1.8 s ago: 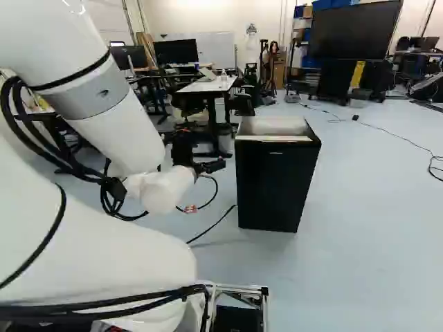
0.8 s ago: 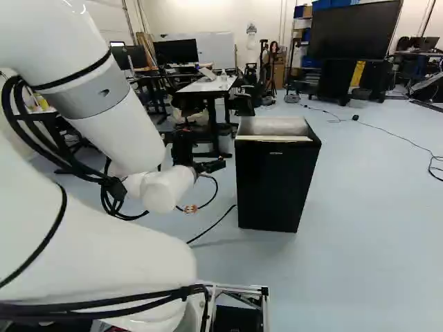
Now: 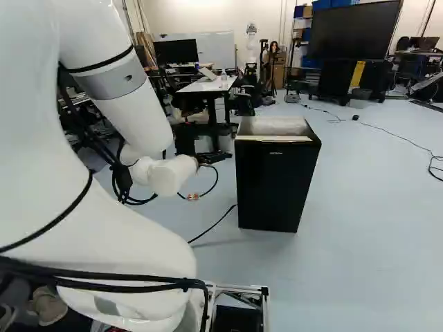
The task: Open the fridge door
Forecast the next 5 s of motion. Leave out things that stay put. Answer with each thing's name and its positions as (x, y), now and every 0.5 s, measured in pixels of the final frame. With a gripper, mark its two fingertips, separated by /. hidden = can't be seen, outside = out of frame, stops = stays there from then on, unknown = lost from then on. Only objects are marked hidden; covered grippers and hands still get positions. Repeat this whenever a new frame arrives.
robot's right gripper: (191, 153)/(221, 153) (190, 149)/(218, 150) (193, 148)/(219, 151) (198, 149)/(222, 155) (207, 147)/(230, 154) (218, 147)/(238, 157) (226, 147)/(245, 159) (224, 149)/(242, 160) (222, 146)/(240, 157) (224, 144)/(241, 155) (229, 143)/(246, 154)

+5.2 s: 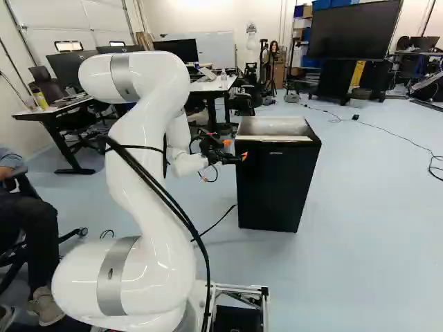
black mini fridge door: (274, 184) (274, 184) (274, 184) (276, 185) (277, 191) (278, 197) (282, 201) (288, 207) (293, 210) (298, 212) (302, 214)
robot's right gripper: (231, 143)/(248, 154) (236, 143)/(252, 155) (236, 143)/(252, 155) (240, 145)/(256, 157) (247, 149)/(264, 163) (258, 157)/(274, 174) (269, 167)/(284, 186) (280, 177)/(293, 201) (290, 190)/(302, 219) (293, 193)/(303, 223) (299, 189)/(309, 219)

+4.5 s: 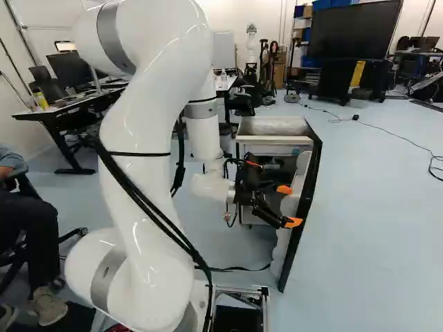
black mini fridge door: (298, 212) (302, 214) (307, 216) (316, 217) (315, 217) (318, 217) (321, 218) (321, 218) (318, 218) stops
robot's right gripper: (293, 193)/(303, 223) (299, 189)/(309, 219) (317, 192)/(325, 224) (332, 196)/(338, 230) (332, 195)/(338, 229) (337, 194)/(342, 228) (344, 194)/(348, 228) (336, 195)/(342, 229) (319, 195)/(328, 229) (301, 194)/(314, 226) (293, 193)/(308, 223)

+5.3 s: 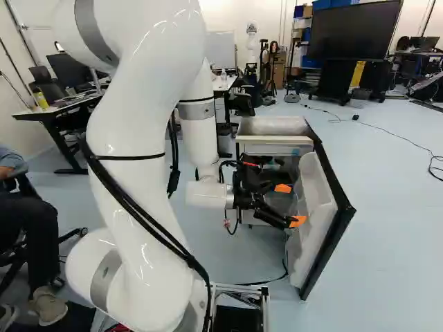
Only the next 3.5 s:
robot's right gripper: (291, 191)/(307, 221) (284, 185)/(302, 212) (272, 175)/(292, 199) (252, 165)/(276, 183) (228, 158)/(255, 169) (210, 156)/(238, 163) (197, 157)/(227, 160) (191, 158)/(222, 159)

